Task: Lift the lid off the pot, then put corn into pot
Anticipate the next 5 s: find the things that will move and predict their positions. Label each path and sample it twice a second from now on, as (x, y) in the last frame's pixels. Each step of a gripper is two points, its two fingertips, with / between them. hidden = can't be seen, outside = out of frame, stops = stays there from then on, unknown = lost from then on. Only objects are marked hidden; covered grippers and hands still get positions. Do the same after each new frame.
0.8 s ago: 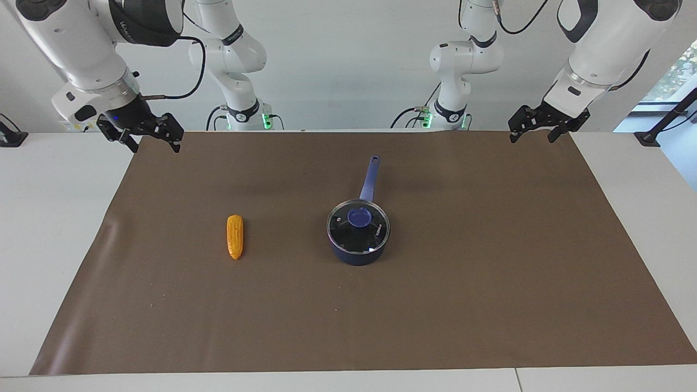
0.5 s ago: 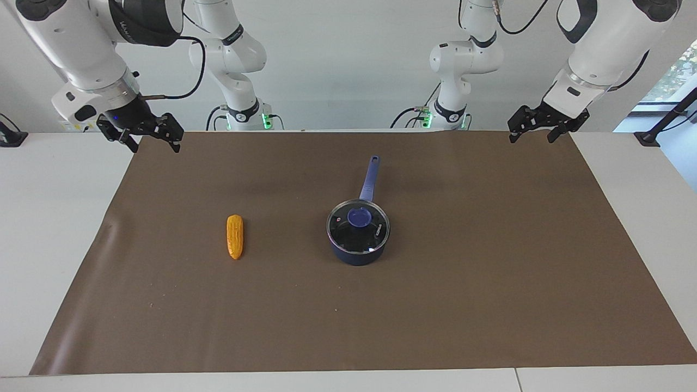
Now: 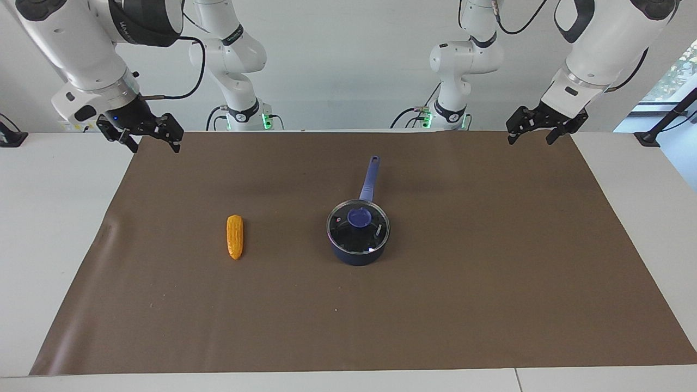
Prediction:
yellow corn cob: (234, 236) (234, 236) (234, 236) (234, 236) (234, 236) (234, 236) (236, 238) (237, 238) (222, 206) (216, 192) (252, 202)
glass lid with blue knob: (358, 225) (358, 225) (358, 225) (358, 225) (358, 225) (358, 225) (358, 225) (358, 225) (358, 225) (361, 222) (439, 205)
robot's left gripper: (513, 142)/(548, 142) (426, 165)/(461, 166) (356, 217)/(389, 215) (349, 219)/(382, 218) (344, 222)/(376, 222) (342, 221)/(373, 221) (343, 221)/(372, 220) (344, 221)/(371, 220) (346, 221)/(370, 221) (347, 219)/(370, 218) (422, 196)/(446, 193)
robot's right gripper: (137, 150)/(176, 150) (137, 150)/(176, 150) (155, 156)/(194, 154) (196, 209)/(231, 205) (212, 229)/(242, 225) (225, 236)/(250, 232) (229, 235)/(248, 232) (232, 234)/(245, 232) (219, 205)/(234, 202) (207, 181)/(223, 178) (240, 194)/(256, 190)

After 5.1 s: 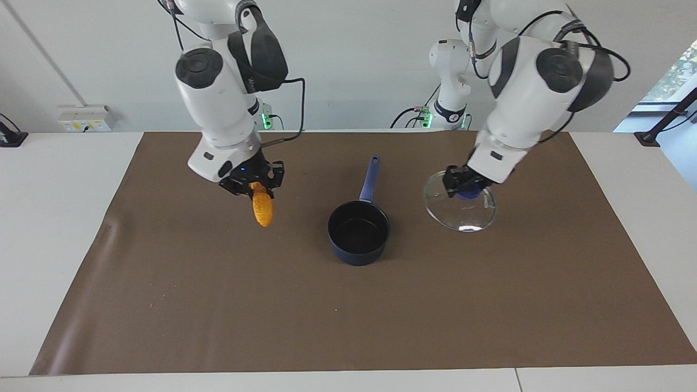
yellow corn cob: (261, 205) (335, 221) (358, 227) (357, 231) (354, 233) (356, 235) stops
glass lid with blue knob: (460, 200) (531, 219) (526, 225) (524, 228) stops
robot's left gripper: (449, 195)/(473, 191) (528, 215)/(549, 213) (520, 221)/(539, 220) (518, 224)/(538, 223) (517, 225)/(537, 225) (514, 223)/(540, 224) (524, 212)/(556, 213) (529, 153)/(565, 153) (513, 150)/(548, 150) (521, 146)/(558, 146) (520, 146)/(557, 147)
robot's right gripper: (253, 199)/(269, 196) (328, 219)/(342, 217) (352, 223)/(365, 221) (349, 226)/(364, 225) (317, 226)/(350, 225) (214, 202)/(252, 201) (173, 163)/(213, 162) (140, 162)/(179, 162) (147, 148)/(186, 147) (130, 154)/(169, 155) (129, 153)/(168, 155)

